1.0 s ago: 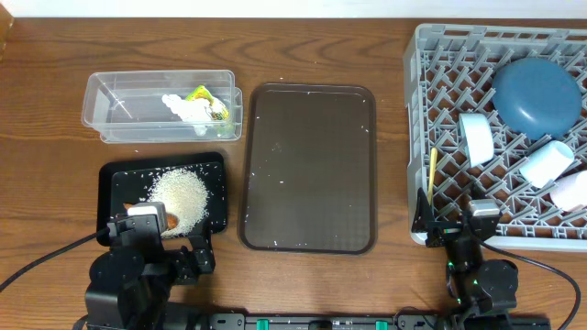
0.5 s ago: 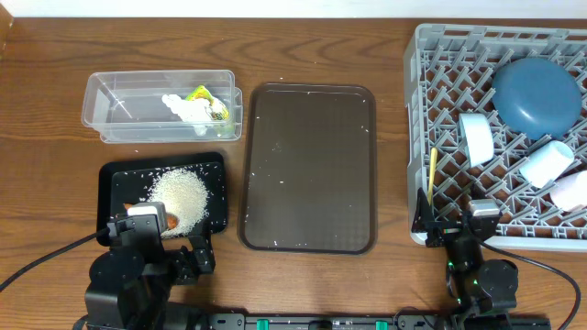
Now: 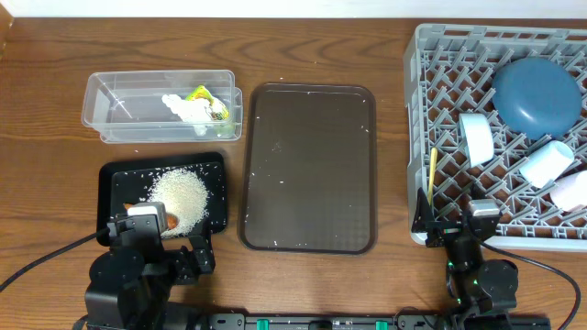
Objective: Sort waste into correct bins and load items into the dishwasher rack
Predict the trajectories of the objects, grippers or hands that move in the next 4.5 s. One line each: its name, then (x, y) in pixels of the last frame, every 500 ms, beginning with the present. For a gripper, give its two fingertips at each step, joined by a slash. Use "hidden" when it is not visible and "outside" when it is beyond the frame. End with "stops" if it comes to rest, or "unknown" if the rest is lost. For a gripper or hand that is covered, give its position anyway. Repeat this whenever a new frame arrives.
robot's left gripper: (156, 223)/(207, 220) (165, 204)/(213, 202) (166, 181)/(211, 180) (174, 189)/(217, 187) stops
robot's right gripper: (422, 188)/(471, 186) (422, 188)/(470, 186) (422, 188)/(470, 186) (422, 188)/(470, 186) (422, 188)/(471, 186) (426, 187)/(474, 187) (436, 185)/(485, 188) stops

